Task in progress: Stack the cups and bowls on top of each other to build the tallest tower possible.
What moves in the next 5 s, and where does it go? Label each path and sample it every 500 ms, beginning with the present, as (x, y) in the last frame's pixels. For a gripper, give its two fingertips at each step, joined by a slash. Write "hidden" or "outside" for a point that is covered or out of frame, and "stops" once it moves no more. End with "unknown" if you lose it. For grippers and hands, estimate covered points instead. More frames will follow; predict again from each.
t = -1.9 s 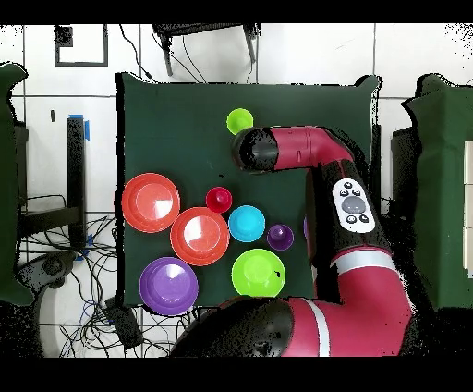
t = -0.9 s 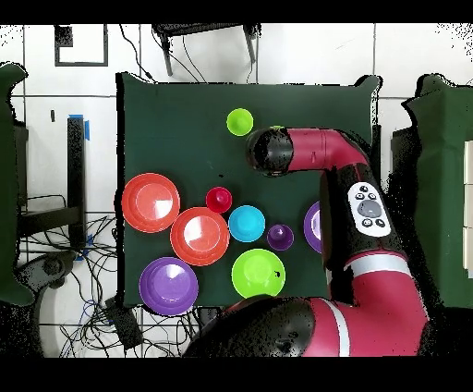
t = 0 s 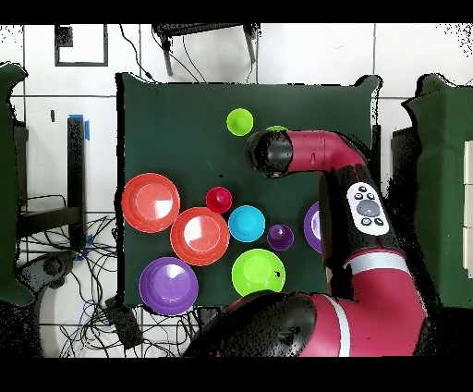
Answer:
large green cup: (277, 143) (277, 143) (277, 143) (277, 143) (277, 143) (273, 144) (279, 133) (280, 126) (288, 114) (292, 105) (289, 103)
gripper: (262, 154)/(276, 148) (262, 154)/(274, 148) (260, 154)/(273, 148) (256, 155)/(268, 149) (249, 156)/(261, 150) (255, 151)/(255, 151) (261, 138)/(261, 138) (263, 132)/(263, 132) (269, 118)/(269, 118) (276, 111)/(276, 111) (262, 109)/(262, 109)

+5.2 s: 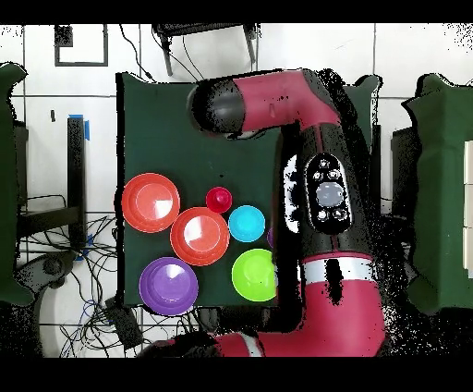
gripper: (245, 106)/(245, 106) (204, 100)/(204, 100) (199, 92)/(199, 92) (203, 90)/(203, 90) (208, 89)/(208, 89) (220, 88)/(220, 88) (231, 86)/(231, 86) (231, 80)/(231, 80) (230, 78)/(230, 78) (235, 89)/(235, 89) (237, 97)/(237, 97)

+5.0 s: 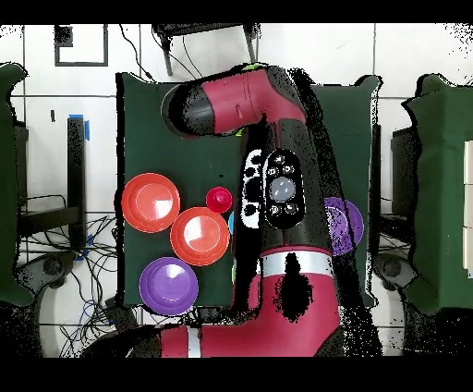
large green cup: (252, 87) hidden (255, 94) (256, 91) (256, 91) (253, 89) (248, 94) (246, 96) (245, 95) (245, 97) (244, 103)
gripper: (237, 97)/(237, 97) (236, 105)/(236, 105) (234, 106)/(234, 106) (236, 104)/(236, 104) (237, 102)/(237, 102) (234, 100)/(234, 100) (228, 104)/(228, 104) (226, 106)/(226, 106) (225, 104)/(225, 104) (225, 105)/(225, 105) (225, 112)/(225, 112)

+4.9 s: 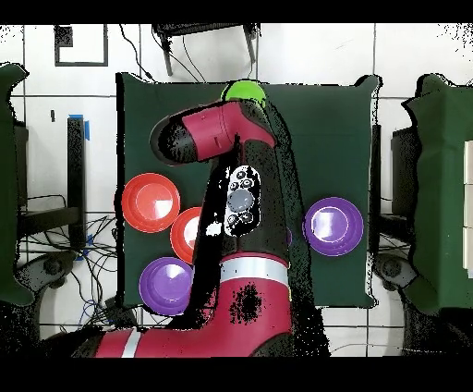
large green cup: (245, 102) (243, 107) (242, 111) (242, 112) (244, 113) (249, 114) (248, 115) (246, 117) (242, 118) stops
gripper: (225, 111)/(225, 111) (225, 116)/(225, 116) (224, 121)/(224, 121) (223, 121)/(223, 121) (226, 122)/(226, 122) (231, 123)/(231, 123) (230, 124)/(230, 124) (229, 125)/(229, 125) (223, 127)/(223, 127) stops

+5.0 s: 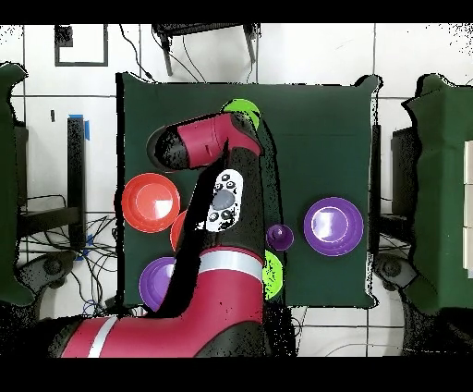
gripper: (222, 127)/(222, 127) (222, 127)/(222, 127) (221, 128)/(223, 126) (216, 130)/(228, 122) (215, 126)/(227, 118) (216, 121)/(229, 114) (217, 114)/(230, 106) (208, 113)/(222, 105) (215, 148)/(229, 142) (230, 182)/(244, 178) (233, 204)/(247, 202)

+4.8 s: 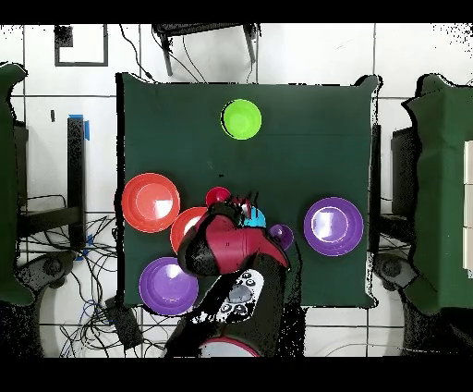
gripper: (235, 195)/(249, 193) (224, 208)/(237, 206) (220, 208)/(233, 207) (223, 203)/(237, 202) (222, 188)/(236, 188) (217, 172)/(231, 172) (212, 163)/(226, 163) (200, 164)/(214, 164) (194, 168)/(208, 168) stops

